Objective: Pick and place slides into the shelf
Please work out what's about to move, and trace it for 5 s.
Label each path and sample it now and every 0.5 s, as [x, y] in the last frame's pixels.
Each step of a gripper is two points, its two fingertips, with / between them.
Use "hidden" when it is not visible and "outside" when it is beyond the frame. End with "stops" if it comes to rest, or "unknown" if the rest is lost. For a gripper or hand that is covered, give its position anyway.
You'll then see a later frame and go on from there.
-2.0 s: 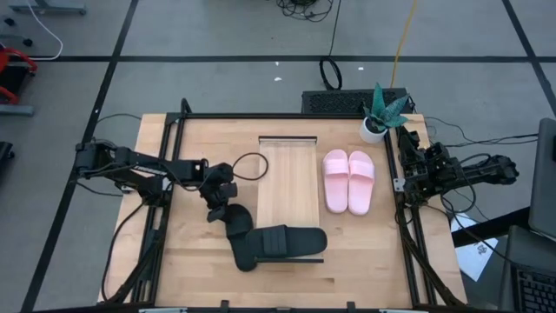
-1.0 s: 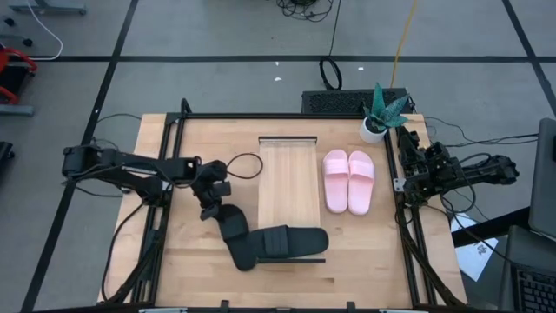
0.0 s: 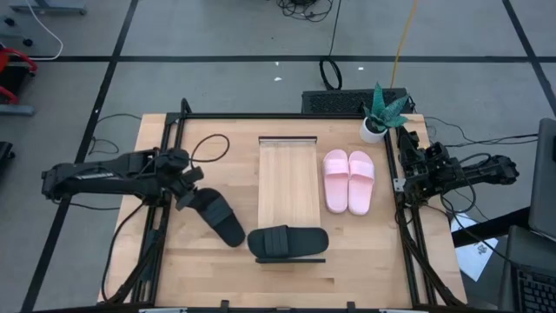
black slide sandal: [218, 217] [219, 179] [221, 140] [252, 156] [277, 172] [284, 188] [291, 198] [292, 201] [290, 204] [286, 203] [286, 206]
robot's left gripper: [206, 210]/[206, 210] [192, 185]/[192, 185] [202, 141]/[202, 141] [250, 154]/[250, 154] [263, 182]/[263, 182] [269, 198]/[269, 198] [277, 207]/[277, 207] [282, 209]/[282, 209] [279, 211]/[279, 211] [271, 207]/[271, 207] [269, 215]/[269, 215]

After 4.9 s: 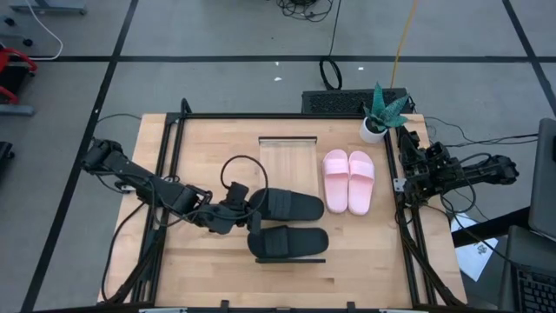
robot's left gripper: [270, 213]/[270, 213] [268, 220]/[268, 220] [269, 222]/[269, 222] [267, 224]/[267, 224] [265, 224]/[265, 224] [264, 222]/[264, 223] [263, 221]/[265, 224] [263, 221]/[265, 224] [262, 223]/[265, 225] [261, 223]/[264, 225] [248, 211]/[250, 213]

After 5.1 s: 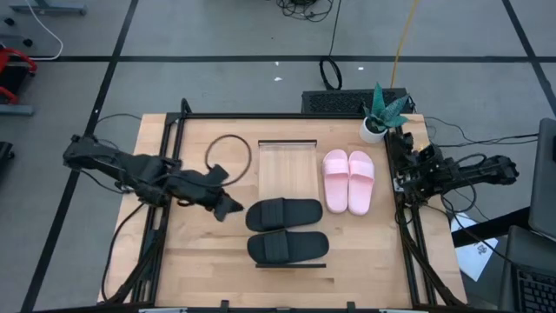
robot's left gripper: [242, 206]/[244, 209] [226, 200]/[229, 202] stops
robot's right gripper: [392, 142]/[391, 133] [370, 155]/[370, 142] [358, 160]/[360, 148] [350, 160]/[352, 149] [341, 154]/[343, 147] [338, 161]/[339, 155] [337, 164]/[337, 157] [336, 162]/[337, 155] [339, 158]/[340, 151] [340, 159]/[341, 150] [348, 180]/[351, 171]

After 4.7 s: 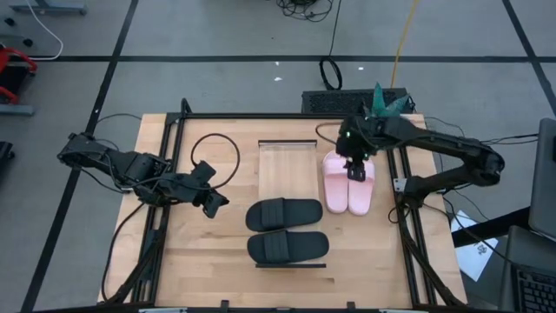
robot's left gripper: [226, 199]/[229, 201] [226, 199]/[229, 201] [226, 199]/[229, 201] [227, 184]/[229, 187] [218, 175]/[221, 178] [217, 170]/[220, 173] stops
robot's right gripper: [343, 168]/[344, 158] [343, 182]/[347, 175] [348, 172]/[356, 172] [345, 180]/[352, 184] [347, 178]/[352, 183] [337, 172]/[342, 178] [333, 171]/[336, 177] [332, 169]/[336, 175] [333, 165]/[336, 172] [333, 166]/[337, 171] [333, 163]/[334, 163]

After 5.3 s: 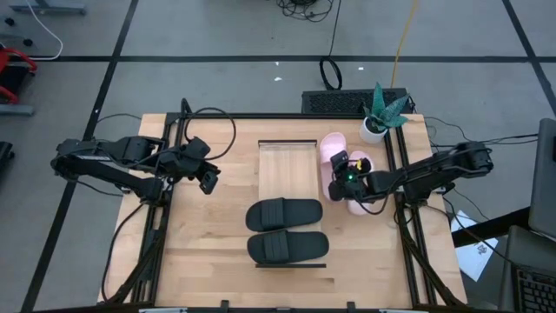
pink slide sandal: [334, 166] [341, 151] [338, 135] [327, 137] [313, 152] [295, 161] [286, 168] [283, 173] [285, 177] [285, 179] [285, 182]
robot's left gripper: [217, 168]/[220, 171] [217, 169]/[220, 172] [217, 169]/[220, 172] [216, 171]/[219, 174] [203, 163]/[206, 165] [197, 161]/[199, 162] stops
robot's right gripper: [332, 157]/[332, 157] [341, 144]/[341, 144] [348, 125]/[348, 125] [331, 152]/[331, 152] [324, 146]/[324, 146] [293, 154]/[293, 154] [283, 162]/[283, 162] [279, 171]/[279, 171] [280, 176]/[280, 176] [282, 179]/[282, 179] [280, 181]/[280, 181]

